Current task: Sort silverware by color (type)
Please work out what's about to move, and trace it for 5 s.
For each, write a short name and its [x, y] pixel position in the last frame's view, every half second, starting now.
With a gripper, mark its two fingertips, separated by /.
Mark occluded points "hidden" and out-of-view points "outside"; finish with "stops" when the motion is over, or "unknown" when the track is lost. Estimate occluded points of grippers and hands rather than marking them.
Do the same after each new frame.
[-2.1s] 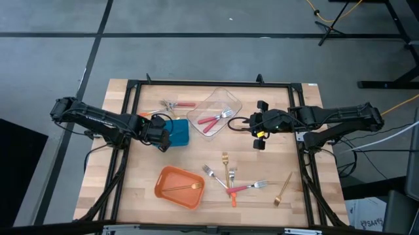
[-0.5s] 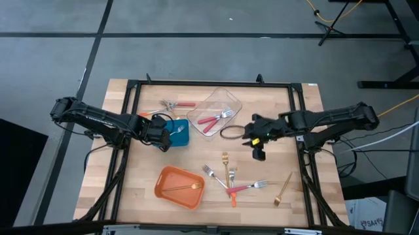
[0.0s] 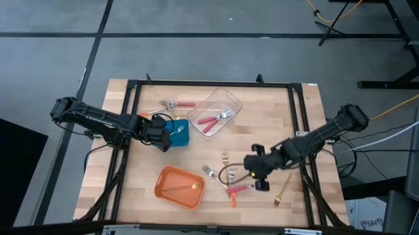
pink-handled fork: [247, 187] [247, 187] [247, 187] [247, 187] [247, 187] [247, 187] [246, 186] [248, 185] [241, 167] [233, 145] [224, 123]
robot's right gripper: [248, 176]/[248, 171] [251, 187]/[251, 182] [251, 187]/[250, 182] [248, 188]/[248, 183] [247, 188]/[246, 184] [246, 189]/[246, 184] [246, 187]/[246, 186] [249, 186]/[249, 185] [255, 176]/[255, 176] [250, 156]/[250, 156] [235, 122]/[235, 121]

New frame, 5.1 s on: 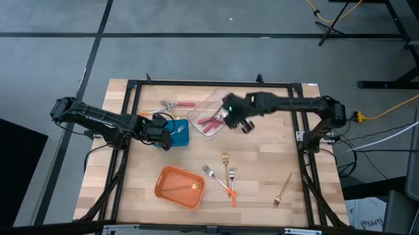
pink-handled fork: [223, 118] [224, 108] [221, 114] [220, 117] stops
robot's left gripper: [164, 133]/[166, 135] [164, 133]/[166, 135] [164, 133]/[166, 135] [164, 133]/[166, 135] [164, 133]/[166, 135] [164, 133]/[166, 135] [165, 133]/[168, 135] [175, 123]/[177, 125] [175, 97]/[176, 99] [169, 90]/[169, 93] [169, 101]/[169, 103]
robot's right gripper: [230, 116]/[230, 115] [222, 110]/[221, 110] [218, 116]/[217, 116] [218, 119]/[218, 118] [219, 119]/[218, 118] [219, 120]/[217, 117] [219, 119]/[217, 116] [219, 111]/[217, 107] [221, 120]/[219, 116] [220, 128]/[218, 124] [220, 128]/[218, 124]

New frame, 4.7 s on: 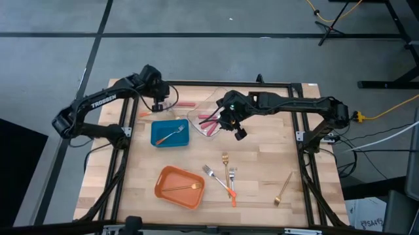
robot's left gripper: [168, 94]/[168, 97] [170, 104]/[169, 107] [170, 108]/[169, 111] [171, 107]/[170, 109] [171, 107]/[170, 109] [169, 106]/[168, 109] [171, 107]/[170, 110] [170, 109]/[169, 111] [170, 109]/[169, 111] stops

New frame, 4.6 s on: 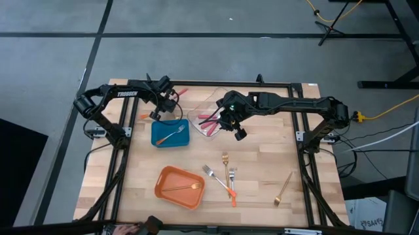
gold fork: [170, 110] [170, 110] [170, 110] [170, 110] [170, 110] [170, 110] [170, 110] [170, 109] [170, 109] [170, 105] [170, 93]
robot's left gripper: [169, 110]/[169, 110] [172, 108]/[172, 108] [173, 108]/[173, 108] [173, 108]/[172, 110] [175, 110]/[173, 112] [174, 110]/[172, 112] [174, 113]/[172, 115] [173, 113]/[172, 115] [173, 114]/[173, 114] [173, 110]/[173, 110] [173, 101]/[173, 102]
robot's right gripper: [220, 128]/[217, 124] [220, 128]/[217, 124] [220, 128]/[217, 124] [220, 128]/[217, 124] [220, 128]/[217, 124] [220, 128]/[217, 124] [220, 128]/[217, 124] [220, 128]/[217, 124] [220, 128]/[217, 124] [224, 127]/[221, 122] [236, 120]/[234, 116]

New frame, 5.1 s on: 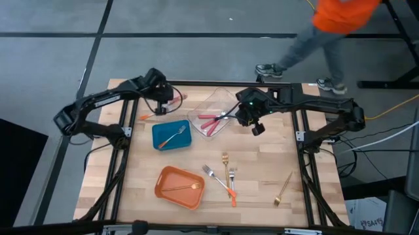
gold fork: [170, 91] [174, 114] [179, 137] [180, 155] [178, 169] [176, 181] [176, 182] [176, 183] [177, 187] stops
robot's left gripper: [173, 99]/[173, 100] [178, 111]/[178, 112] [180, 146]/[180, 147] [182, 178]/[182, 178] [180, 184]/[180, 184] [180, 185]/[180, 185] [179, 184]/[179, 186] [179, 183]/[179, 186] [180, 182]/[180, 185] [182, 183]/[182, 185] [194, 158]/[194, 161]
robot's right gripper: [238, 119]/[237, 115] [244, 119]/[242, 114] [243, 120]/[242, 115] [243, 120]/[241, 116] [243, 120]/[241, 116] [243, 120]/[241, 116] [243, 120]/[241, 116] [243, 120]/[241, 116] [243, 120]/[242, 116] [243, 123]/[241, 118] [242, 128]/[241, 123]

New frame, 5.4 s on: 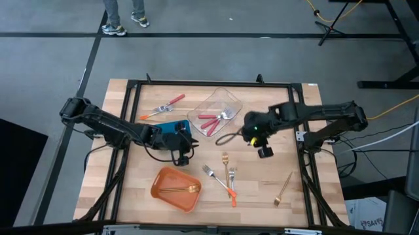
robot's right gripper: [249, 145]/[248, 140] [257, 161]/[258, 156] [268, 174]/[272, 171] [278, 183]/[283, 182] [278, 192]/[282, 191] stops

